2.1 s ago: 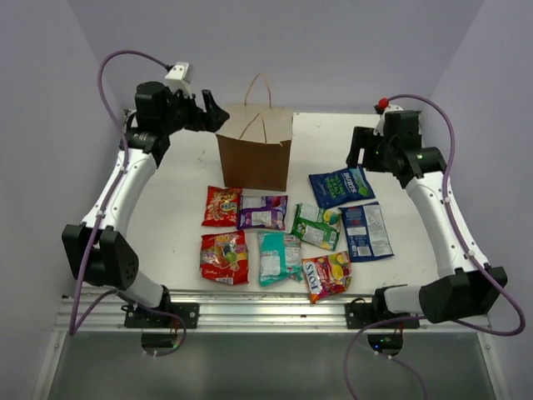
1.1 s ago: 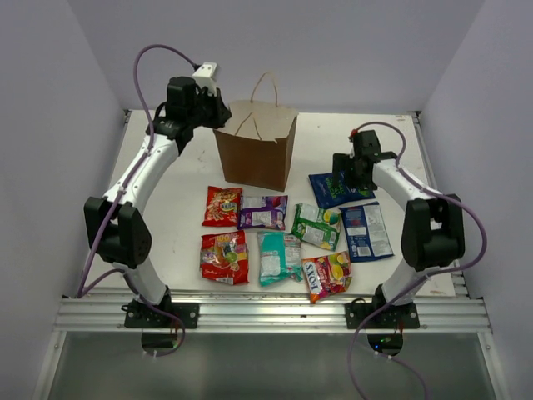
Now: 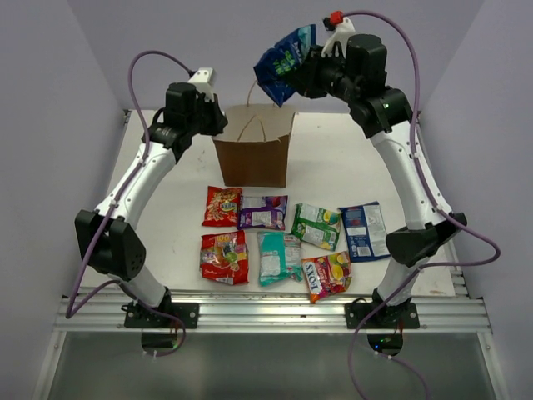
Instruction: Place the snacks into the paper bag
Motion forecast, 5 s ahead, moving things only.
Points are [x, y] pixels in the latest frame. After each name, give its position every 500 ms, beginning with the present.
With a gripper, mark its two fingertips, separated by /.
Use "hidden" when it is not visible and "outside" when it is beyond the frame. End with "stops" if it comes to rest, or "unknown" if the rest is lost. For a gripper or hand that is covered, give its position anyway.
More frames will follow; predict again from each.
blue Burts crisp packet with green lettering: [285, 64] [256, 112] [262, 146] [261, 153] [261, 153] [261, 153] [261, 153] [261, 153] hidden hidden hidden
blue crisp packet with white labels: [366, 233] [366, 233] [366, 233] [366, 233] [367, 232] [370, 230] [367, 226] [339, 170] [288, 99] [266, 112] [267, 129]
robot's right gripper: [290, 79]/[293, 79] [255, 123]/[258, 123] [279, 124]/[308, 121] [328, 216]/[356, 219] [333, 213]/[360, 219] [341, 208]/[368, 215] [350, 205]/[375, 215] [348, 171]/[351, 172] [281, 57]/[285, 58] [255, 100]/[262, 100] [298, 112]/[328, 112]

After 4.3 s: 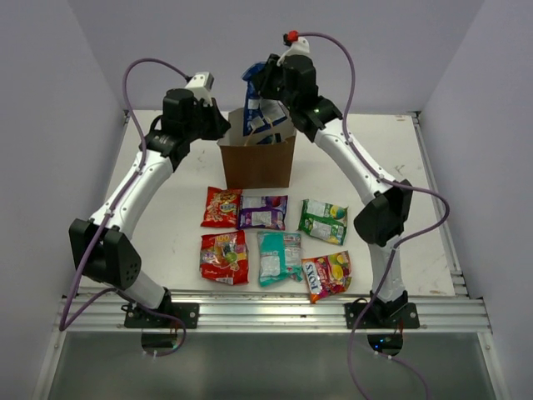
blue crisp packet with white labels: [265, 105] [267, 122] [268, 140] [269, 149] [269, 149] [269, 150] [267, 152] [267, 152] [266, 152] [266, 153] hidden
green snack packet: [323, 222] [324, 223] [324, 224] [315, 212] [293, 179] [270, 146] hidden hidden hidden hidden hidden
teal snack packet: [280, 258] [280, 258] [280, 258] [280, 258] [280, 258] [280, 258] [280, 258] [280, 258] [282, 257] [296, 132] [267, 122]
robot's left gripper: [230, 124]/[230, 124] [230, 126]/[230, 126] [230, 126]/[230, 126] [229, 127]/[229, 127] [228, 127]/[228, 127] [229, 127]/[229, 127] [229, 128]/[229, 128] [229, 130]/[229, 130] [229, 132]/[229, 132] stops
robot's right gripper: [255, 78]/[259, 78] [267, 94]/[292, 94] [296, 200]/[322, 198] [322, 209]/[323, 209] [296, 48]/[297, 48] [260, 122]/[274, 124] [300, 162]/[324, 158] [289, 250]/[309, 241] [280, 262]/[282, 261] [292, 137]/[293, 137] [263, 118]/[264, 117]

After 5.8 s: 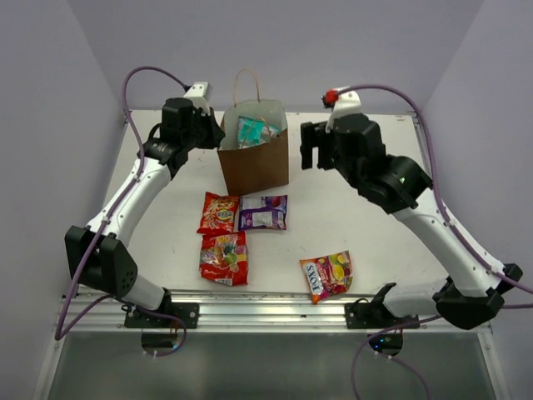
orange Fox's candy packet: [327, 276] [327, 276] [324, 271] [313, 208] [277, 104] [256, 134] [260, 144] stops
purple snack packet: [262, 212] [262, 212] [262, 212] [262, 212] [262, 212] [262, 212] [262, 213] [262, 214] [277, 201] [271, 130] [250, 134]
robot's right gripper: [299, 149]/[330, 142] [318, 267]/[344, 263] [313, 286]/[337, 283] [304, 218]/[305, 218] [272, 103]/[273, 103] [255, 133]/[282, 124] [264, 203]/[288, 195] [257, 215]/[278, 208] [283, 212]/[283, 212] [301, 88]/[301, 88] [248, 125]/[278, 115]

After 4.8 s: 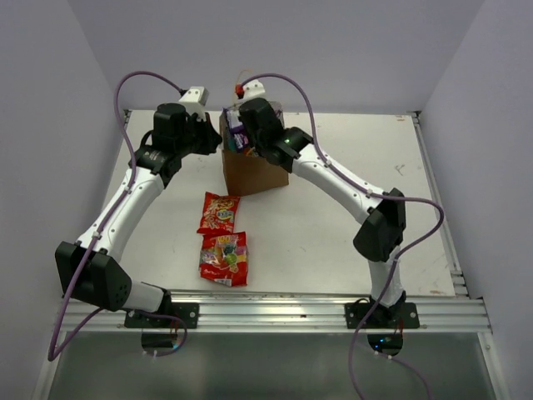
purple snack packet: [249, 129] [253, 144] [253, 145] [253, 145] [253, 145] [253, 145] [253, 147] [253, 149] hidden hidden hidden
large red candy packet: [224, 258] [224, 258] [224, 259] [223, 246] [222, 218] [275, 78] [265, 107] [257, 128] [254, 138] stops
robot's left gripper: [221, 138]/[221, 138] [222, 138]/[222, 138] [222, 140]/[222, 140] [222, 140]/[222, 140] [221, 139]/[221, 139] [221, 140]/[221, 140] [226, 131]/[226, 131] [224, 136]/[235, 137] [230, 138]/[230, 138] stops
robot's right gripper: [255, 128]/[263, 126] [245, 126]/[281, 109] [224, 269]/[241, 246] [226, 265]/[233, 253] [234, 219]/[234, 218] [297, 84]/[298, 83] [259, 117]/[260, 117] [264, 123]/[265, 123] [248, 119]/[279, 104] [197, 216]/[219, 191] [204, 238]/[222, 216]

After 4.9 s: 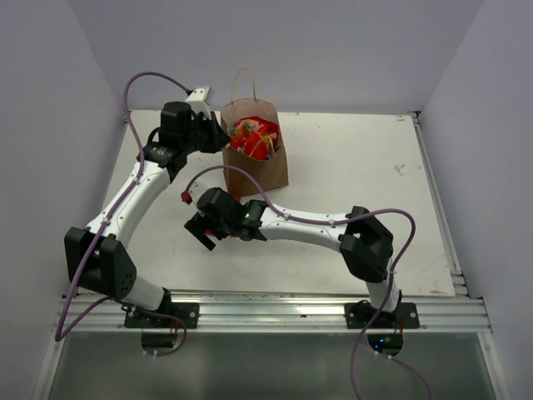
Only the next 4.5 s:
brown paper bag: [253, 147] [253, 147] [253, 147] [253, 147] [253, 148] [253, 148] [254, 148] [259, 162] [261, 181] [261, 193]
large red candy packet: [253, 138] [253, 138] [253, 138] [253, 140] [254, 141] [254, 141] [255, 140] [254, 156] [257, 177] [260, 191]
small red snack packet: [219, 214] [220, 212] [228, 200] [236, 152] [239, 130] [240, 129] [242, 130] [242, 142] [247, 161] [251, 174]
robot's left gripper: [230, 138]/[230, 138] [230, 139]/[230, 139] [229, 139]/[229, 139] [228, 139]/[228, 139] [227, 139]/[227, 139] [227, 139]/[227, 139] [228, 139]/[228, 139] [227, 145]/[227, 145] [226, 169]/[226, 169] [228, 179]/[242, 183]
robot's right gripper: [205, 238]/[223, 215] [215, 225]/[225, 216] [230, 201]/[230, 201] [247, 95]/[248, 95] [242, 123]/[268, 107] [270, 128]/[296, 114] [287, 127]/[287, 127] [282, 150]/[282, 150] [289, 177]/[289, 176] [283, 187]/[299, 179]

